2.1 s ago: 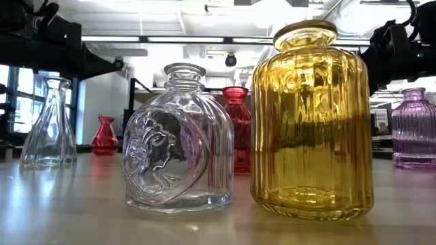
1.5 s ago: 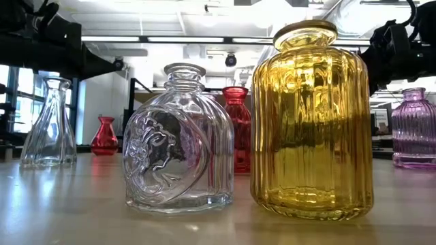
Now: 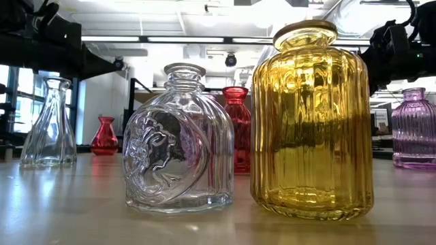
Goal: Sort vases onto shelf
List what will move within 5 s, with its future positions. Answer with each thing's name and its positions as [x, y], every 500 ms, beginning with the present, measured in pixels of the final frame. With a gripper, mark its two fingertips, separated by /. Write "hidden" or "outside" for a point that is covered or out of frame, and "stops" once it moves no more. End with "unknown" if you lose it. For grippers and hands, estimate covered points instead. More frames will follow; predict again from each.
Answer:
robot's left gripper: [118, 68]/[118, 68] [118, 68]/[118, 68] [118, 67]/[118, 67] [119, 58]/[119, 58] [121, 14]/[121, 14] [144, 2]/[144, 2] [117, 38]/[117, 38] [73, 59]/[73, 57] [64, 74]/[65, 69] [60, 76]/[62, 71] [54, 94]/[57, 90]

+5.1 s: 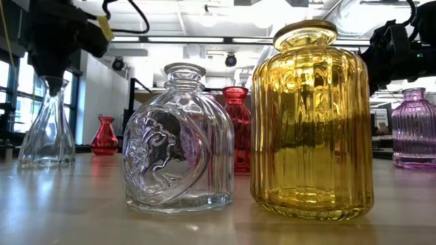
clear tapered glass vase: [49, 123] [48, 123] [55, 109] [77, 64] [116, 41] [140, 51] [156, 63] [164, 71] [166, 76] stops
robot's left gripper: [53, 98]/[55, 94] [55, 97]/[55, 97] [58, 87]/[59, 86] [76, 39]/[76, 37] [110, 18]/[111, 16] [137, 34]/[138, 33] [154, 45]/[155, 45] [159, 55]/[159, 54] [163, 62]/[163, 61] [163, 65]/[163, 64] [161, 67]/[162, 65]

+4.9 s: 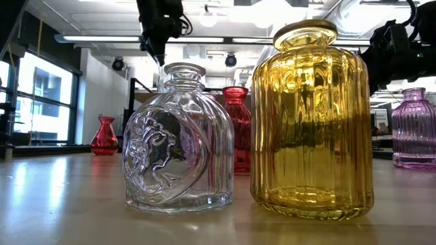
robot's left gripper: [161, 67]/[162, 65] [163, 67]/[164, 66] [162, 67]/[163, 65] [163, 63]/[165, 61] [169, 62]/[171, 61] [169, 62]/[171, 61] [158, 43]/[161, 41] [141, 36]/[144, 34] [132, 42]/[134, 38] [124, 57]/[125, 54] [121, 66]/[123, 63]

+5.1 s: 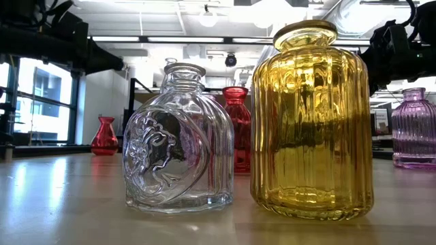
robot's left gripper: [121, 66]/[123, 63] [120, 73]/[122, 70] [120, 73]/[122, 70] [120, 73]/[122, 70] [120, 73]/[122, 69] [120, 73]/[122, 69] [120, 73]/[122, 69] [119, 79]/[121, 75] stops
robot's right gripper: [331, 70]/[329, 78] [331, 71]/[329, 78] [329, 71]/[329, 83] [333, 40]/[331, 55] outside/[317, 12] outside/[265, 12] [226, 24]/[232, 38] [212, 61]/[221, 75] [212, 69]/[222, 81] [206, 75]/[217, 86] [203, 93]/[215, 104]

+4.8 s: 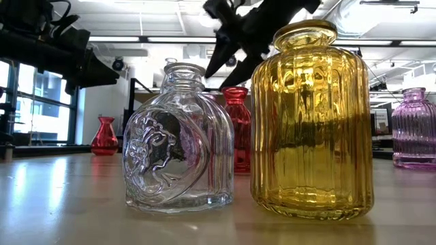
small lilac glass vase: [206, 127] [206, 127] [206, 127] [206, 127] [205, 126] [195, 98] [192, 60] [202, 59] [203, 69] [207, 76] [209, 78]
robot's right gripper: [206, 81]/[217, 92] [202, 93]/[215, 104] [203, 98]/[216, 108] [204, 102]/[210, 107] [204, 102]/[205, 102] [195, 70]/[196, 70] [196, 38]/[196, 38] [209, 43]/[209, 43] [208, 56]/[208, 56] [212, 64]/[212, 64] [211, 65]/[211, 65]

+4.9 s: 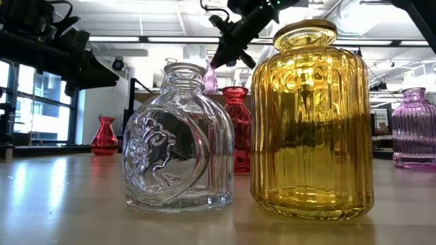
robot's right gripper: [211, 65]/[212, 65] [212, 65]/[212, 65] [212, 65]/[212, 65] [208, 66]/[208, 67] [207, 66]/[208, 67] [207, 65]/[208, 67] [206, 65]/[210, 69] [207, 65]/[210, 69] [207, 64]/[210, 67] [220, 54]/[223, 58] [271, 46]/[274, 49]

